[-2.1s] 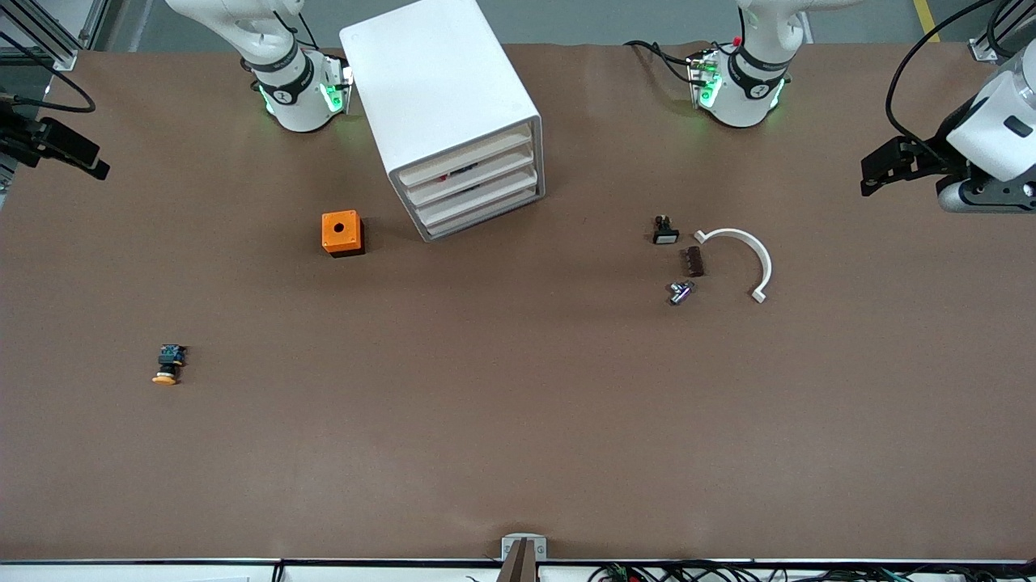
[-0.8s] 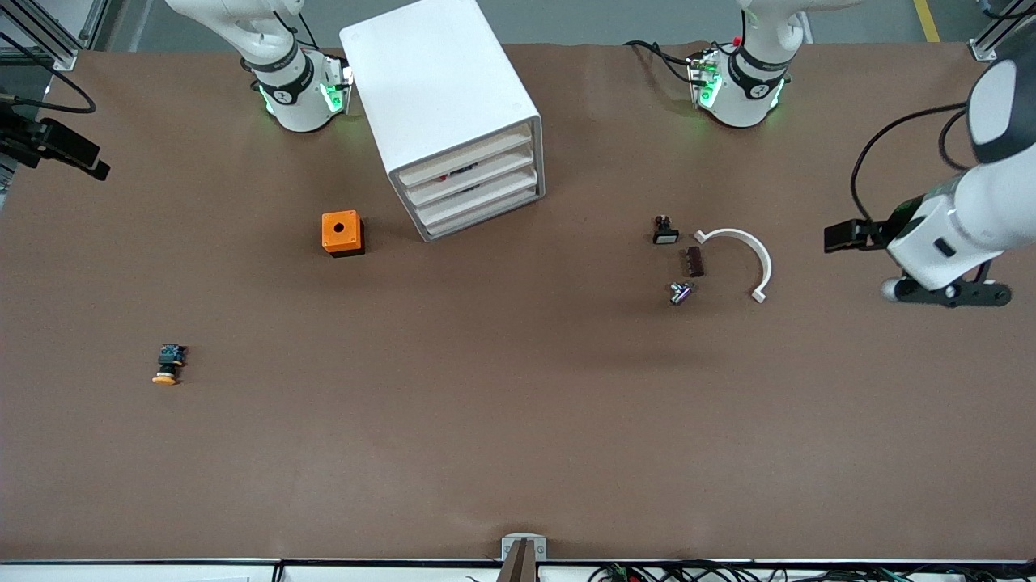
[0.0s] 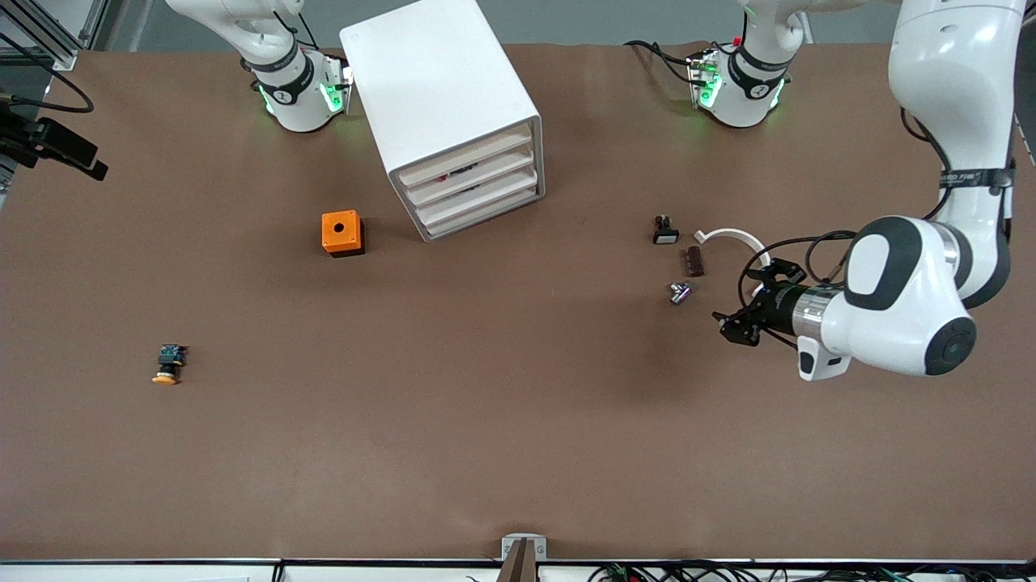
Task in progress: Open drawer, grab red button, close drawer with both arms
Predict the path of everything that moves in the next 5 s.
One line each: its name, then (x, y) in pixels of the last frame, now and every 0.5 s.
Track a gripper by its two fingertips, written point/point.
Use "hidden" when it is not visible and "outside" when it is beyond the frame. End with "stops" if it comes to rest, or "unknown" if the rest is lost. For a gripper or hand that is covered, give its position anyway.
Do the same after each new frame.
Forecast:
white drawer: (445, 116) (445, 116) (445, 116) (445, 116) (445, 116) (445, 116) (445, 116) (445, 116) (454, 137) (473, 174) (483, 197)
red push button: (460, 170) (460, 170) (460, 170) (460, 170) (460, 170) (460, 170) (460, 170) (460, 170) (468, 184) (487, 215) (497, 238)
robot's left gripper: (717, 314)/(746, 274) (644, 303)/(659, 260) (576, 275)/(575, 232) (529, 250)/(529, 212) (500, 210)/(494, 178) (501, 191)/(495, 165) (503, 186)/(498, 162) (492, 163)/(490, 151) (502, 178)/(501, 175) (523, 212)/(522, 210) (536, 234)/(536, 229)
robot's right gripper: (39, 163)/(103, 174) (35, 162)/(99, 173) (34, 162)/(98, 173) (33, 162)/(98, 173) (33, 161)/(97, 173) (34, 163)/(98, 174) (63, 193)/(128, 200) (130, 186)/(195, 193) (269, 159)/(324, 186) (374, 170)/(416, 207) (462, 200)/(494, 238)

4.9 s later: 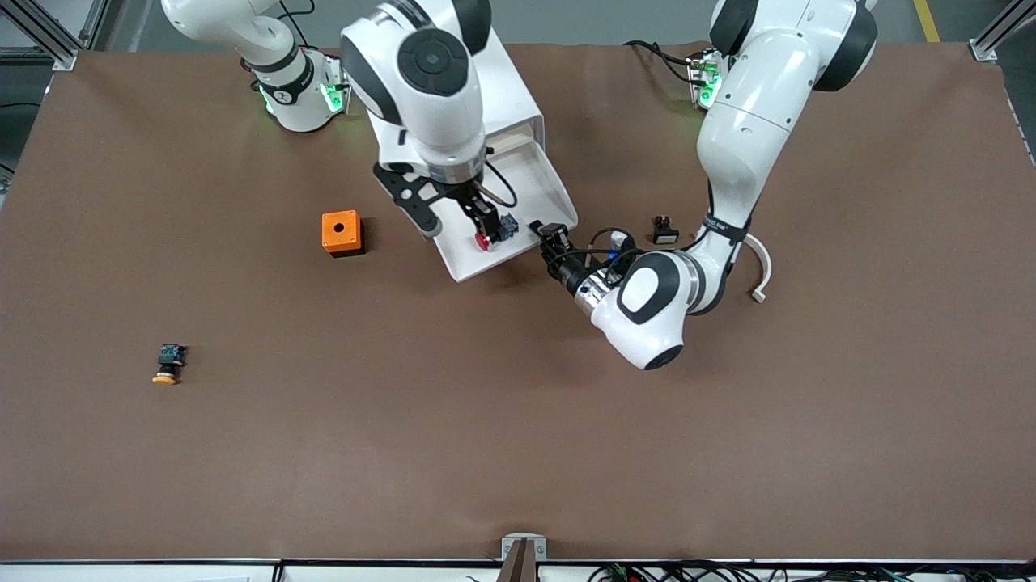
white drawer: (482, 192) (486, 207) (486, 207) (486, 207) (486, 207) (485, 206) (485, 205) (484, 204) (461, 155) (445, 116) (445, 116)
red push button: (497, 233) (495, 252) (495, 252) (495, 252) (488, 255) (433, 276) (321, 316) (209, 356) (217, 360) (225, 370) (227, 369)
robot's left gripper: (532, 226)/(531, 223) (555, 266)/(554, 242) (579, 304)/(586, 263) (596, 310)/(612, 267) (607, 315)/(632, 272) (577, 310)/(613, 277) (521, 285)/(562, 262) (507, 277)/(549, 258) (472, 236)/(511, 218) (448, 209)/(487, 191) (444, 203)/(483, 185)
robot's right gripper: (445, 189)/(480, 227) (468, 222)/(497, 259) (476, 231)/(502, 269) (486, 237)/(506, 264) (490, 244)/(502, 260) (421, 250)/(436, 267) (229, 312)/(251, 320) (201, 360)/(223, 361) (209, 363)/(229, 364) (214, 373)/(234, 374) (216, 374)/(235, 375)

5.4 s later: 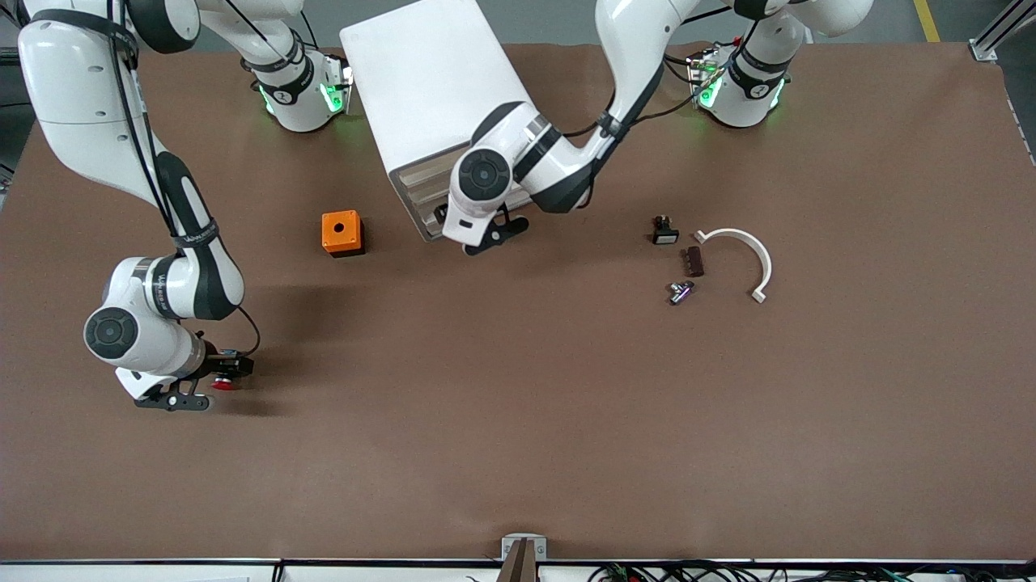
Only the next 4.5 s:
robot's left gripper: (450, 214)/(488, 195) (521, 296)/(561, 271) (609, 334)/(658, 318) (772, 301)/(833, 305) (843, 225)/(910, 232) (822, 219)/(887, 226) (840, 202)/(905, 206) (874, 203)/(941, 204) (880, 198)/(953, 197) (870, 198)/(941, 198)
robot's right gripper: (204, 368)/(244, 370) (171, 333)/(221, 336) (97, 240)/(161, 243) (44, 189)/(116, 195) (36, 193)/(104, 198) (45, 215)/(110, 219) (32, 207)/(99, 211) stops

